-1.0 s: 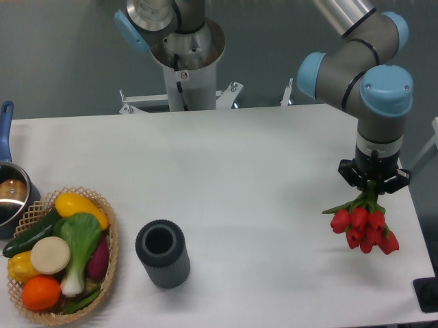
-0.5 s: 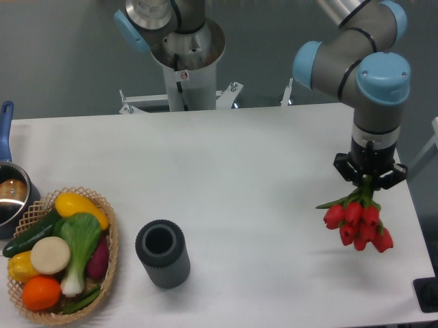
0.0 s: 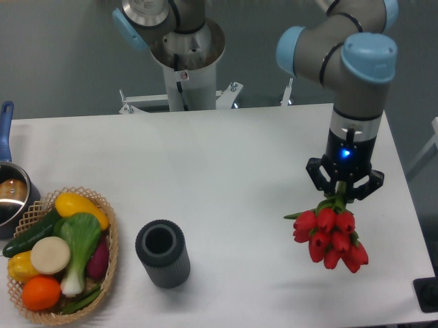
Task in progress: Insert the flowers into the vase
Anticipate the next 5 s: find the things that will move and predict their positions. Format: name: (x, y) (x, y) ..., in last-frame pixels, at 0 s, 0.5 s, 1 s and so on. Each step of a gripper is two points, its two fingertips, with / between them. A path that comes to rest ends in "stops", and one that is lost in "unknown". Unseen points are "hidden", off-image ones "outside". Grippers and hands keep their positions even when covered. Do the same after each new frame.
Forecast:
red tulip bouquet: (331, 234) (294, 241) (237, 238) (209, 210) (192, 202) (159, 212) (133, 223) (117, 237) (116, 251) (118, 264) (132, 252)
gripper: (338, 208)/(338, 208) (301, 222)/(301, 222) (241, 229)/(241, 229) (216, 212)/(216, 212) (198, 207)/(198, 207) (171, 219)/(171, 219) (136, 227)/(135, 227) (130, 237)/(129, 236) (131, 252)/(129, 250) (135, 264)/(131, 259) (139, 249)/(131, 238)

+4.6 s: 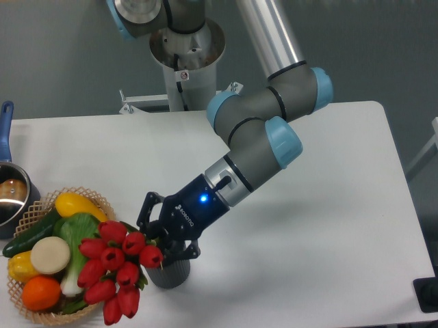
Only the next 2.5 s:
red tulip bouquet: (119, 266) (136, 248) (150, 234) (158, 226) stops
yellow banana: hidden hidden hidden hidden (149, 322) (147, 303)
gripper: (135, 263)/(131, 256) (144, 250)/(134, 236) (178, 246)/(148, 210) (206, 224)/(173, 193) (278, 202)/(238, 179) (362, 185)/(318, 177)

